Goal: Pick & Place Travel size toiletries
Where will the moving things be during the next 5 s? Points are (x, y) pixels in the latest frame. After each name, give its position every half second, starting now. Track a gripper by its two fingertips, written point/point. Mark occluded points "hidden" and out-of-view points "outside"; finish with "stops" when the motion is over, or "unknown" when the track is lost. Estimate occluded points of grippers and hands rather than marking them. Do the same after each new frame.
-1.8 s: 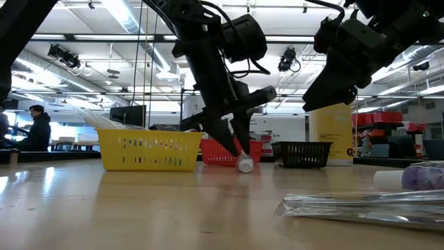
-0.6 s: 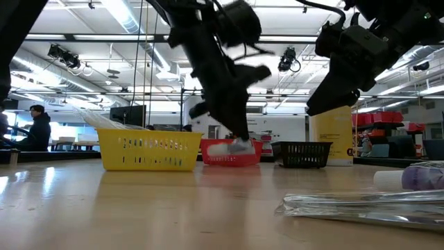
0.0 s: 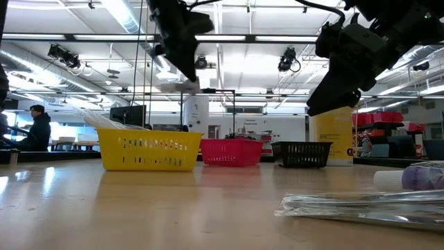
small white toothpaste tube: (180, 87) (157, 91) (139, 113) (135, 137) hidden hidden hidden hidden hidden hidden hidden
plastic-wrapped nail clipper: (375, 208) (375, 208) (375, 208) (375, 208) (375, 208) (375, 208) (375, 208) (375, 208) (375, 208) (369, 206) (359, 203)
robot's left gripper: (194, 81)/(194, 81) (171, 79)/(171, 79) (153, 109)/(153, 108) (151, 126)/(151, 126) (142, 138)/(143, 138) (153, 127)/(157, 126) (186, 92)/(189, 89) (195, 69)/(197, 65) (191, 58)/(193, 53) (185, 43)/(187, 38) (184, 40)/(185, 34)
robot's right gripper: (308, 105)/(309, 113) (314, 103)/(313, 112) (318, 99)/(316, 109) (315, 96)/(314, 107) (313, 96)/(313, 106) (315, 95)/(314, 107) (314, 74)/(310, 90) (322, 78)/(310, 99) (382, 94)/(346, 121) outside/(388, 224) (406, 241)/(384, 229)

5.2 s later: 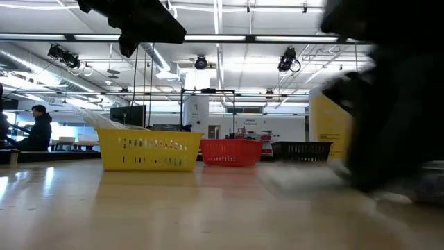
plastic-wrapped nail clipper: (325, 177) (243, 116) (235, 124) (237, 144) hidden hidden hidden hidden hidden hidden hidden
wrapped blue and white toothbrush: hidden (436, 169) (436, 169) (436, 169) (436, 169) (436, 169) (436, 169) (436, 169) (437, 169) (437, 168) (380, 136)
robot's right gripper: (358, 182)/(344, 178) (254, 119)/(255, 118) (241, 125)/(243, 125) (240, 145)/(242, 144) (240, 147)/(244, 145) (256, 109)/(258, 110) (327, 91)/(321, 99) (413, 97)/(421, 100) outside outside (416, 168)/(417, 169)

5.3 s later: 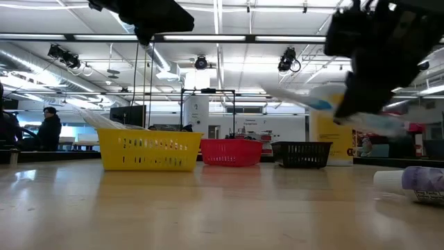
wrapped blue and white toothbrush: (337, 111) (298, 98) (260, 85) (233, 81) (224, 90) (169, 87) (158, 112) (146, 129) (139, 126) stops
robot's left gripper: (193, 28)/(193, 23) (204, 50)/(204, 39) (208, 59)/(207, 48) (208, 55)/(207, 51) (203, 65)/(202, 63) (154, 63)/(154, 62) (141, 85)/(141, 84) (136, 111)/(137, 110) (144, 91)/(144, 88) (158, 67)/(159, 58) (167, 58)/(167, 47)
robot's right gripper: (337, 120)/(336, 121) (275, 91)/(274, 92) (241, 88)/(241, 89) (239, 86)/(238, 87) (239, 86)/(238, 88) (253, 103)/(251, 105) (252, 102)/(250, 104) (251, 101)/(250, 104) (255, 94)/(251, 101) (308, 106)/(298, 117) (421, 77)/(396, 108)

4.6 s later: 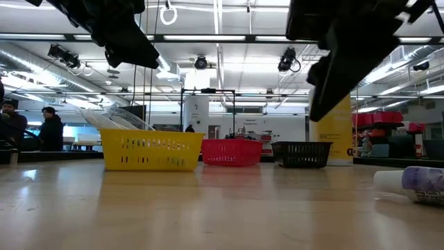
purple and white toothpaste tube: (425, 184) (425, 184) (426, 184) (433, 184) (435, 181) (431, 184) (435, 185) (419, 183) (363, 149) (315, 124) (270, 103)
robot's left gripper: (158, 66)/(158, 57) (164, 61)/(163, 51) (167, 62)/(166, 51) (166, 62)/(165, 51) (166, 62)/(165, 51) (166, 62)/(165, 52) (166, 62)/(165, 52) (166, 62)/(165, 52) (169, 57)/(169, 45) (193, 68)/(191, 60) (205, 84)/(203, 79)
robot's right gripper: (324, 106)/(313, 118) outside/(438, 115) outside outside outside outside outside/(407, 168) outside/(414, 199) (421, 176)/(392, 175) (270, 120)/(268, 123) (250, 101)/(248, 108)

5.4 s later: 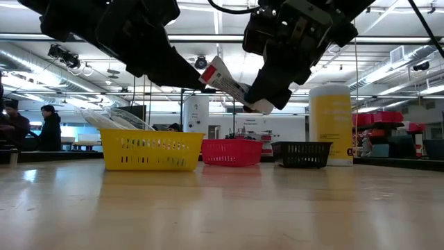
purple and white toothpaste tube: (234, 86) (232, 82) (230, 77) (230, 76) (210, 88) (178, 106) (146, 125) (148, 133) hidden hidden hidden
robot's left gripper: (204, 85)/(201, 80) (202, 89)/(199, 84) (211, 73)/(209, 68) (210, 71)/(210, 70) (209, 76)/(209, 76) (166, 91)/(166, 90) (146, 117)/(146, 117) (146, 124)/(148, 125) (136, 131)/(143, 133) (147, 114)/(155, 115) (161, 97)/(169, 95)
robot's right gripper: (248, 100)/(247, 108) (245, 90)/(244, 98) (241, 87)/(239, 95) (238, 89)/(238, 97) (247, 105)/(248, 115) (269, 124)/(271, 133) (270, 125)/(271, 133) (274, 128)/(275, 134) (296, 129)/(293, 139) (429, 150)/(416, 156) outside

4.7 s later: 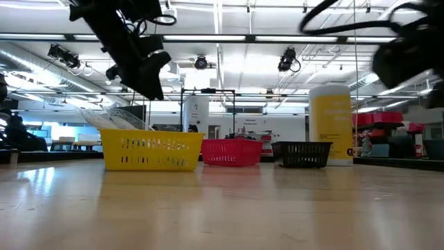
robot's left gripper: (154, 100)/(162, 100) (163, 96)/(171, 95) (164, 95)/(173, 93) (165, 94)/(174, 92) (164, 63)/(171, 57) (164, 59)/(169, 52) (164, 58)/(169, 52) (164, 58)/(169, 52) (164, 58)/(168, 53) (156, 49)/(159, 45) (122, 22)/(120, 12)
robot's right gripper: outside outside outside outside (375, 159)/(373, 160) (239, 98)/(240, 100) (231, 108)/(233, 108) (231, 132)/(233, 132) (228, 123)/(234, 124) (250, 94)/(254, 95) (293, 25)/(290, 32)

